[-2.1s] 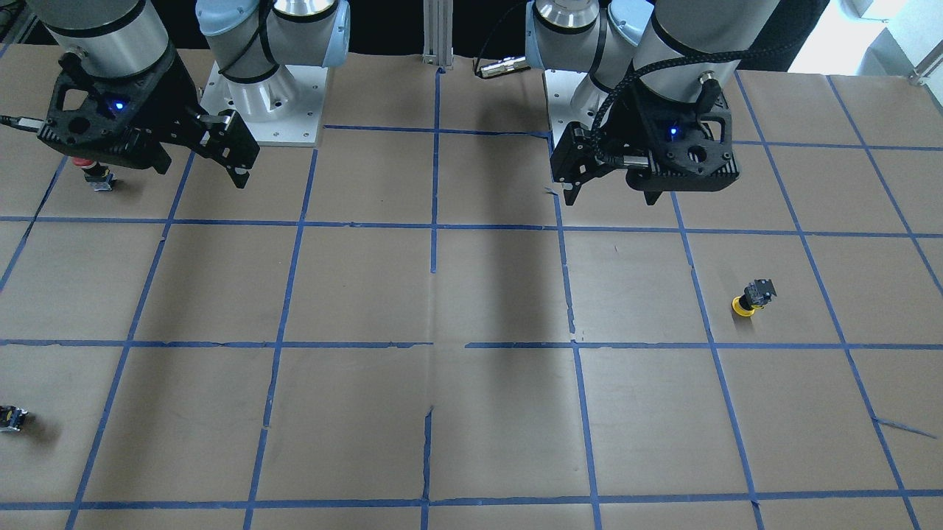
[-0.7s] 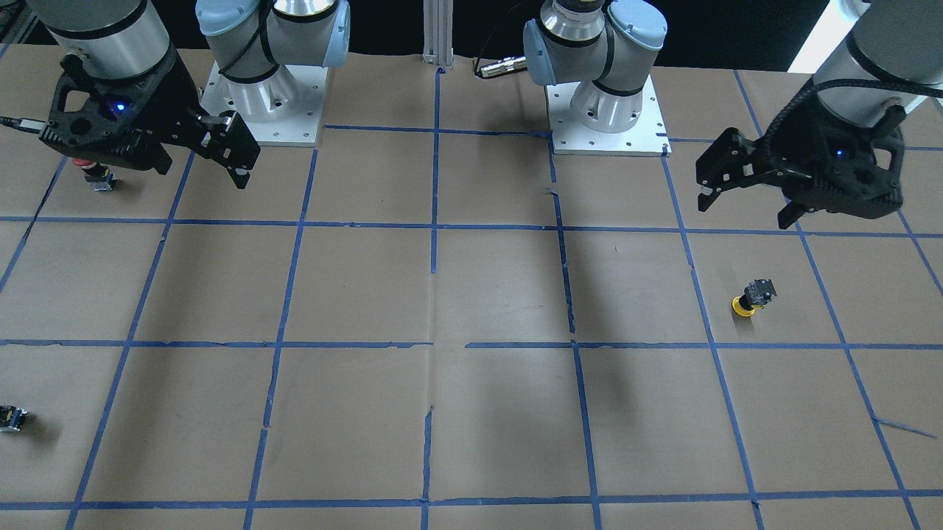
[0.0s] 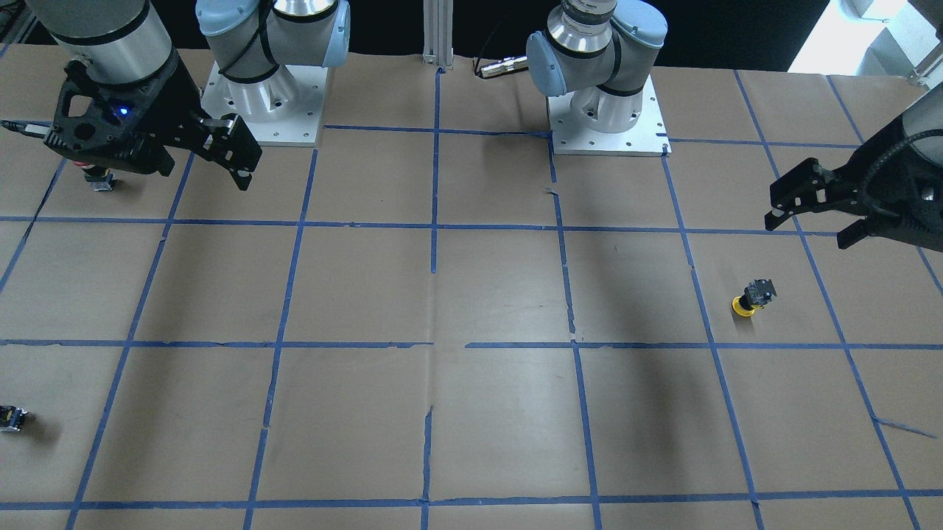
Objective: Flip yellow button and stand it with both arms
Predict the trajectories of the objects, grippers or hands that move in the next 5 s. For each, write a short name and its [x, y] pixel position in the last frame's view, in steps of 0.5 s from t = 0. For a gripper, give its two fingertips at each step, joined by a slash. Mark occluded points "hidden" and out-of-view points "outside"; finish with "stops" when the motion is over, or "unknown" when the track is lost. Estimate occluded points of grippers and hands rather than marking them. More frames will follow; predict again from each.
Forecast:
yellow push button: [753, 299] [753, 299] [753, 299] [753, 299] [753, 299] [731, 291] [638, 259] [546, 226] [461, 191] [417, 142] [372, 94]
robot's left gripper: [835, 242]/[768, 226] [823, 276]/[771, 276] [804, 291]/[759, 296] [773, 296]/[731, 303] [770, 289]/[734, 292] [763, 293]/[743, 293] [735, 300]/[718, 298] [610, 260]/[597, 251] [461, 178]/[451, 160] [395, 108]/[387, 82] [386, 93]/[378, 65]
robot's right gripper: [243, 184]/[172, 172] [235, 187]/[163, 175] [252, 138]/[182, 128] [256, 137]/[190, 127] [235, 151]/[172, 138] [235, 151]/[173, 136] [226, 137]/[159, 122] [260, 145]/[190, 135] [289, 147]/[228, 135] [298, 149]/[268, 122] [299, 132]/[292, 97]

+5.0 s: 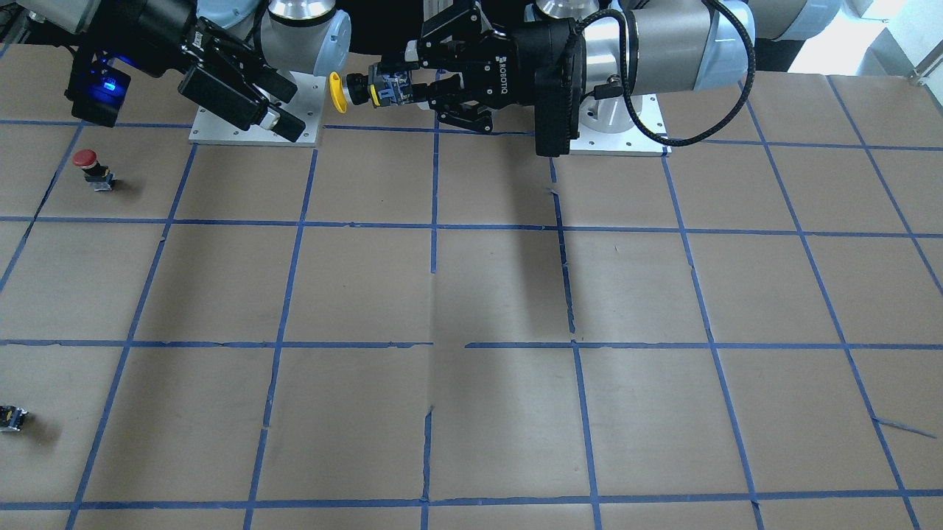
yellow push button: [368, 90] [365, 85] [362, 79] [359, 75] [356, 72] [355, 71] [354, 71] [336, 86] [316, 104] [280, 130] [212, 174]
robot's left gripper: [386, 93]/[378, 65] [386, 92]/[377, 64] [381, 85]/[373, 56] [375, 80]/[367, 50] [370, 77]/[362, 47] [370, 77]/[361, 47] [370, 76]/[361, 46] [379, 89]/[362, 32] [395, 105]/[366, 24] [469, 143]/[409, 82] [606, 180]/[530, 168]
robot's right gripper: [300, 130]/[294, 95] [317, 119]/[316, 81] [329, 115]/[331, 78] [338, 114]/[339, 82] [339, 100]/[340, 71] [340, 95]/[341, 67] [342, 94]/[343, 71] [344, 92]/[345, 75] [330, 105]/[331, 89] [272, 146]/[263, 135] [196, 185]/[174, 178]

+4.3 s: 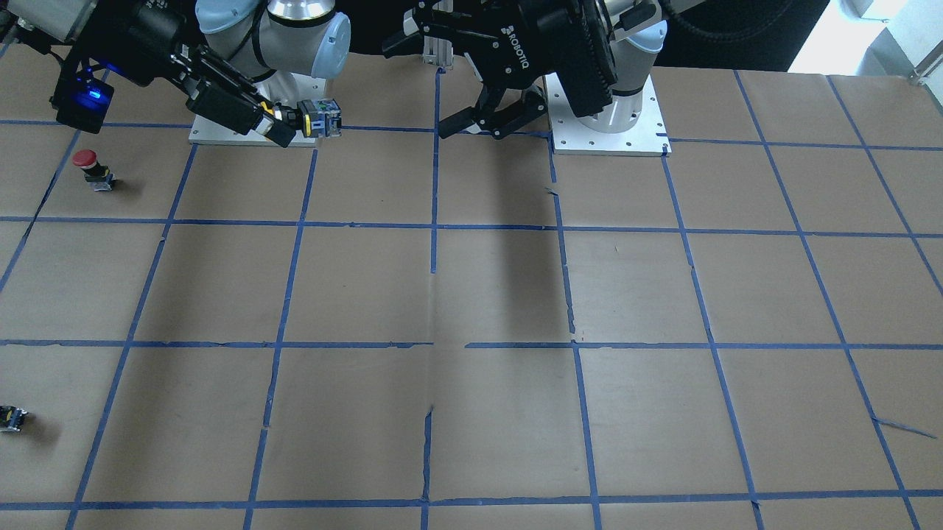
yellow push button: [302, 116] [234, 160] [165, 204] [115, 237] [84, 257] [53, 277] [53, 282] stops
robot's left gripper: [436, 130]/[385, 57] [565, 169]/[492, 143] [634, 205]/[557, 203] [643, 207]/[565, 206] [644, 215]/[566, 213] [654, 230]/[577, 225] [659, 225]/[582, 220] [655, 217]/[578, 213] [656, 207]/[580, 203] [656, 191]/[580, 187] [655, 191]/[580, 187]
robot's right gripper: [292, 136]/[287, 123] [217, 170]/[199, 161] [160, 219]/[136, 210] [112, 257]/[89, 247] [75, 273]/[52, 261] [59, 292]/[36, 278] [56, 294]/[37, 279] [54, 302]/[37, 286] [51, 292]/[35, 275] [55, 295]/[37, 280] [55, 297]/[36, 283]

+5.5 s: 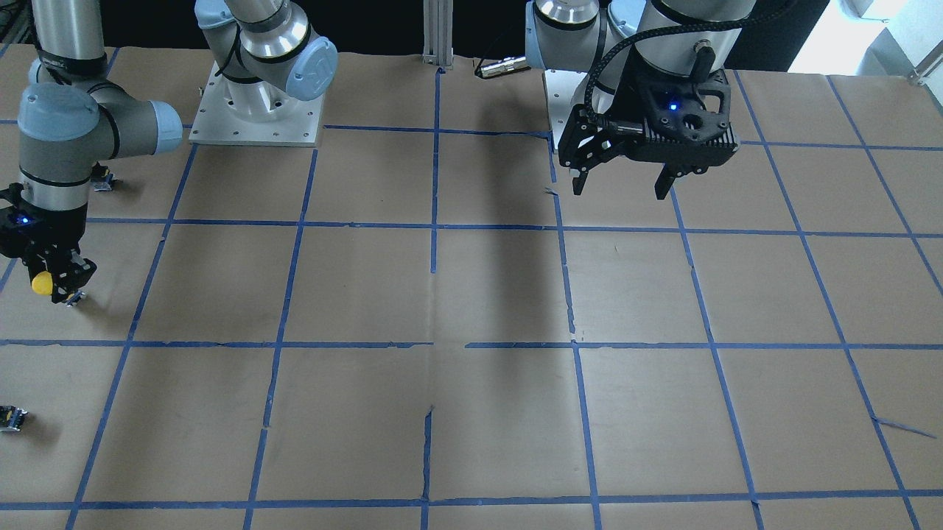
robot's right gripper: [59, 301]/[41, 288] [58, 302]/[39, 288] [67, 303]/[33, 279] [83, 302]/[41, 273] [78, 301]/[35, 272] [73, 277]/[27, 249] [94, 250]/[38, 227] [172, 199]/[105, 186] [271, 144]/[198, 142] [270, 129]/[200, 124] [255, 129]/[187, 120]

